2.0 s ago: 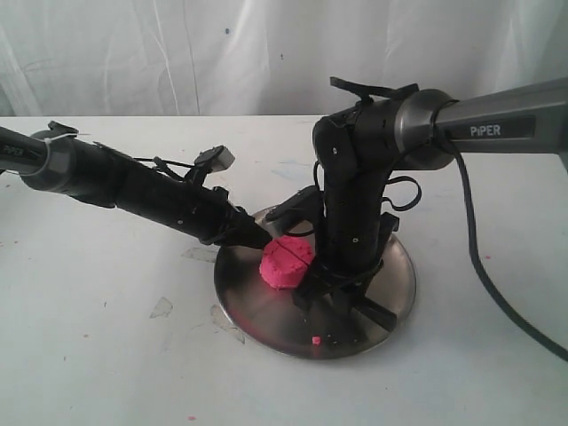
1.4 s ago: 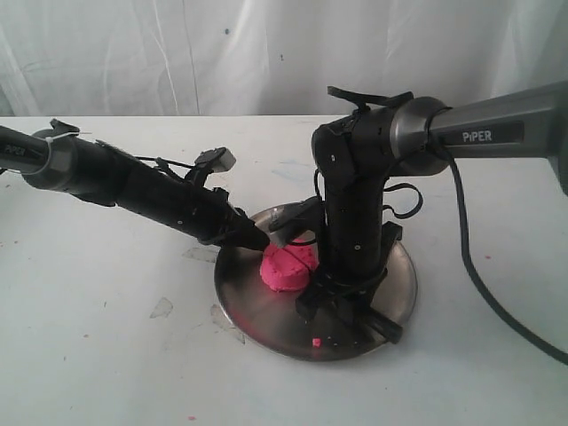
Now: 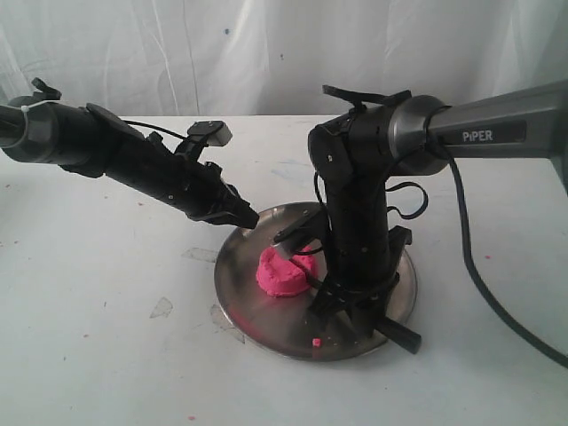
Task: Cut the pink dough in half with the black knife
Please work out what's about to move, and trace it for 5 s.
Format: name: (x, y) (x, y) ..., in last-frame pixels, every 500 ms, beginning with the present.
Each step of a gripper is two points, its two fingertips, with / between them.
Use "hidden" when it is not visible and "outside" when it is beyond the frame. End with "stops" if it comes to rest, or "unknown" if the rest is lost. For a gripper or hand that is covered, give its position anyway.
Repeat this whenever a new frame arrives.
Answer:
black knife: (347, 299) (340, 305) (364, 290) (335, 269) (310, 272) (302, 275) (294, 279) (301, 280) stops
pink dough piece: (279, 276) (267, 282) stops
pink dough piece: (298, 262) (302, 263) (318, 253) (317, 246) stops
robot's left gripper: (256, 222)/(258, 222) (255, 222)/(257, 222) (256, 223)/(258, 223) (257, 222)/(259, 222) (231, 152)/(233, 152) (230, 153)/(232, 153) (231, 152)/(232, 152) (233, 128)/(235, 128) (218, 111)/(220, 110) (178, 130)/(181, 130) (174, 143)/(177, 143)
robot's right gripper: (364, 337)/(372, 328) (352, 344)/(360, 335) (387, 319)/(395, 309) (344, 308)/(354, 300) (312, 311)/(322, 309) (304, 312)/(314, 310) (300, 311)/(320, 308) (315, 296)/(336, 290) (339, 245)/(354, 241) (374, 184)/(374, 184) (422, 205)/(422, 205)

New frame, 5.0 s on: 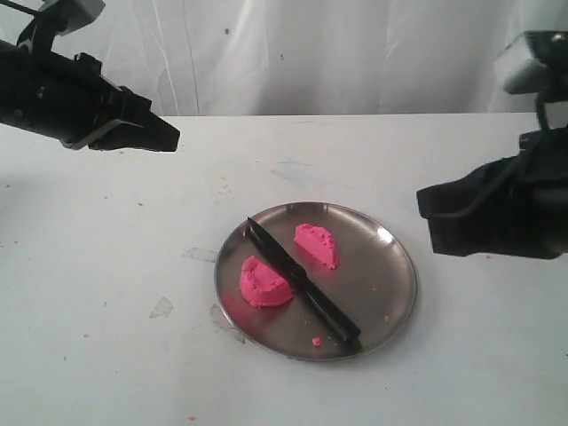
robot's left gripper: (174, 143)/(177, 143) (172, 137)/(174, 137) (172, 137)/(174, 137) (172, 137)/(174, 137) (171, 135)/(174, 135) (171, 135)/(174, 135) (171, 135)/(174, 135) (155, 151)/(158, 151) (23, 218)/(27, 219) outside outside
robot's right gripper: (422, 205)/(422, 205) (469, 205)/(469, 205) (478, 199)/(478, 199) (538, 252)/(538, 252) outside outside stops

